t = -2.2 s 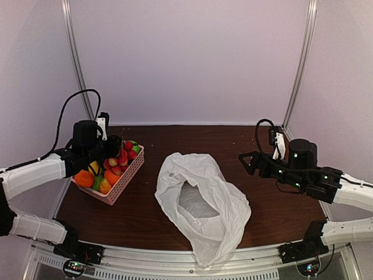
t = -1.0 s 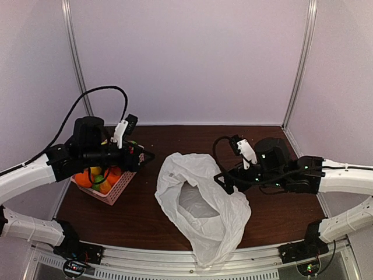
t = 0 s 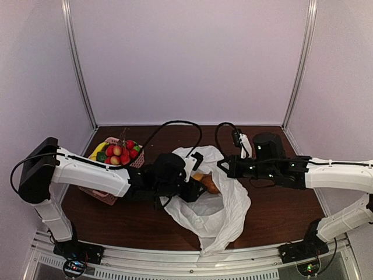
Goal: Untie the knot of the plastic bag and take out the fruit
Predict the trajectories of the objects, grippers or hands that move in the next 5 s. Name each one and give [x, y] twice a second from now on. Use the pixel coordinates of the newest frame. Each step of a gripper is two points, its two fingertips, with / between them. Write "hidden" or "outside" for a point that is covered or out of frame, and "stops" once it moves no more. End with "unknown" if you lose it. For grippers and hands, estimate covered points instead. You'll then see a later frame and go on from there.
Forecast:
white plastic bag: [206, 198] [200, 191] [198, 186] [197, 181] [199, 189] [200, 191] [199, 190] [205, 181] [200, 196] [198, 194] [197, 189]
brown potato-like fruit: [210, 184] [210, 185] hidden hidden hidden hidden hidden hidden hidden [210, 196] hidden
robot's left gripper: [196, 183]/[206, 189] [189, 170]/[202, 177] [196, 163]/[211, 171] [201, 157]/[216, 165] [193, 174]/[206, 182] [188, 163]/[202, 170] [179, 169]/[194, 175] [179, 170]/[193, 176] [180, 174]/[193, 179] [183, 179]/[196, 186] [192, 172]/[206, 179]
robot's right gripper: [218, 164]/[218, 164] [216, 164]/[216, 164] [218, 169]/[218, 169] [218, 168]/[218, 168] [222, 156]/[238, 157] [207, 157]/[225, 145] [198, 160]/[216, 145] [211, 161]/[218, 158] [204, 172]/[204, 172] [205, 158]/[205, 158] [207, 159]/[207, 159]

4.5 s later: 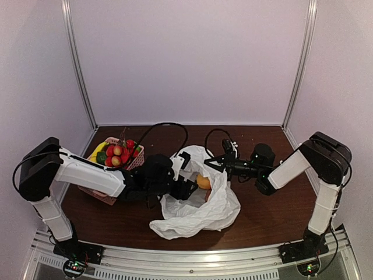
white plastic bag: [198, 194] [197, 188] [196, 188] [196, 189] [196, 187] stops
yellow peach: [204, 181] [203, 183] [200, 186] [198, 186] [188, 184] [179, 170] [179, 161] [180, 161] [181, 162] [190, 158] [193, 154]
robot's left gripper: [184, 179]/[197, 186] [193, 171]/[208, 178] [204, 168]/[216, 175] [204, 172]/[210, 176] [194, 167]/[199, 171] [186, 151]/[191, 154] [184, 142]/[190, 143] [184, 143]/[189, 142] [186, 143]/[190, 142] [178, 148]/[191, 145] [186, 156]/[196, 152]
robot's right gripper: [205, 162]/[205, 162] [207, 159]/[207, 159] [205, 162]/[205, 162] [205, 163]/[205, 163] [215, 168]/[215, 168] [218, 161]/[235, 160] [215, 158]/[230, 152] [176, 170]/[193, 164] [174, 169]/[188, 164] [186, 165]/[199, 161] [188, 163]/[200, 159]

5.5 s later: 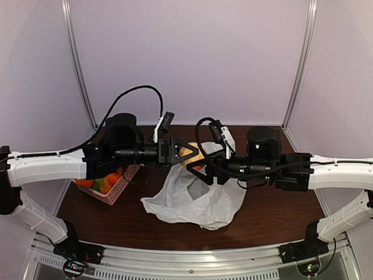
white plastic bag: [199, 187] [199, 187] [199, 187] [199, 187] [199, 187] [199, 187] [199, 187] [199, 187] [199, 187] [205, 189] [207, 183]
yellow peach: [193, 156] [165, 152] [122, 157] [97, 165] [96, 167] stops
robot's left gripper: [190, 156]/[198, 152] [181, 154]/[189, 151] [112, 152]/[125, 149] [89, 161]/[105, 160] [89, 164]/[105, 164] [87, 165]/[107, 165] [86, 164]/[107, 164] [92, 143]/[111, 143] [144, 151]/[162, 156] [164, 179]/[185, 185] [175, 183]/[196, 186]
robot's right gripper: [188, 166]/[200, 160] [190, 164]/[208, 157] [226, 150]/[246, 149] [231, 148]/[250, 147] [231, 148]/[251, 147] [232, 149]/[251, 149] [232, 149]/[251, 149] [228, 157]/[249, 156] [216, 173]/[239, 170] [234, 190]/[237, 189] [237, 189]/[238, 189]

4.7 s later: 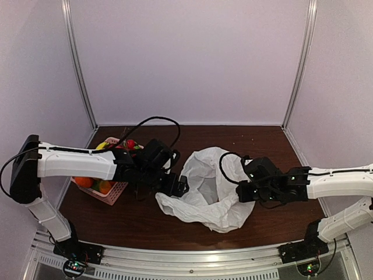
white plastic bag: [208, 190] [206, 178] [205, 166] [207, 170] [208, 177] [209, 177] [209, 177] [208, 176] [210, 174] [218, 170] [219, 169]
brown potato-like fruit: hidden hidden hidden [209, 179] [209, 184] [209, 184] [209, 184] hidden hidden [211, 157] [212, 151]
robot's left gripper: [167, 184]/[188, 189] [185, 187]/[192, 187] [170, 153]/[170, 153] [168, 172]/[168, 172] [176, 169]/[176, 169] [176, 170]/[176, 170] [176, 170]/[176, 170] [176, 170]/[176, 170] [175, 171]/[175, 171] [184, 162]/[190, 163] [169, 138]/[186, 141]
robot's right gripper: [236, 190]/[238, 190] [237, 188]/[237, 188] [250, 168]/[250, 168] [257, 202]/[257, 202] [242, 167]/[259, 164] [211, 177]/[225, 172] [198, 178]/[217, 174] [201, 184]/[217, 180] [199, 182]/[214, 178] [206, 161]/[221, 157] [209, 154]/[220, 148]

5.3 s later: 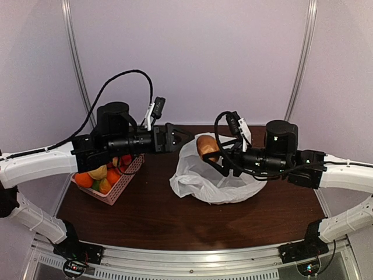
brown potato-like fruit: [208, 149] [198, 146] [196, 148] [191, 151] [161, 149] [102, 142] [70, 149] [73, 161] [76, 165] [78, 166] [79, 167]
robot's left gripper: [181, 140]/[194, 136] [194, 145]/[201, 135] [196, 146]/[200, 138] [195, 147]/[199, 140] [164, 141]/[171, 136] [96, 137]/[106, 134] [63, 142]/[74, 142] [69, 154]/[79, 156] [71, 157]/[82, 159] [74, 160]/[84, 162] [74, 162]/[87, 164]
robot's right gripper: [203, 157]/[214, 149] [193, 155]/[204, 144] [191, 157]/[203, 146] [191, 158]/[204, 145] [211, 145]/[229, 134] [218, 145]/[238, 136] [223, 143]/[243, 135] [224, 144]/[244, 136] stops

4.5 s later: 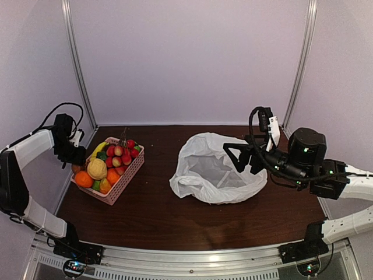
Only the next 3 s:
robot's left gripper: [74, 160]/[85, 162] [74, 162]/[87, 164] [73, 160]/[88, 163] [73, 158]/[88, 160] [69, 147]/[87, 147] [62, 138]/[82, 137] [58, 135]/[78, 134]
robot's right gripper: [225, 145]/[245, 138] [225, 145]/[246, 138] [225, 145]/[246, 138] [224, 146]/[245, 138] [232, 141]/[255, 137] [278, 135]/[300, 139] [295, 134]/[317, 139]

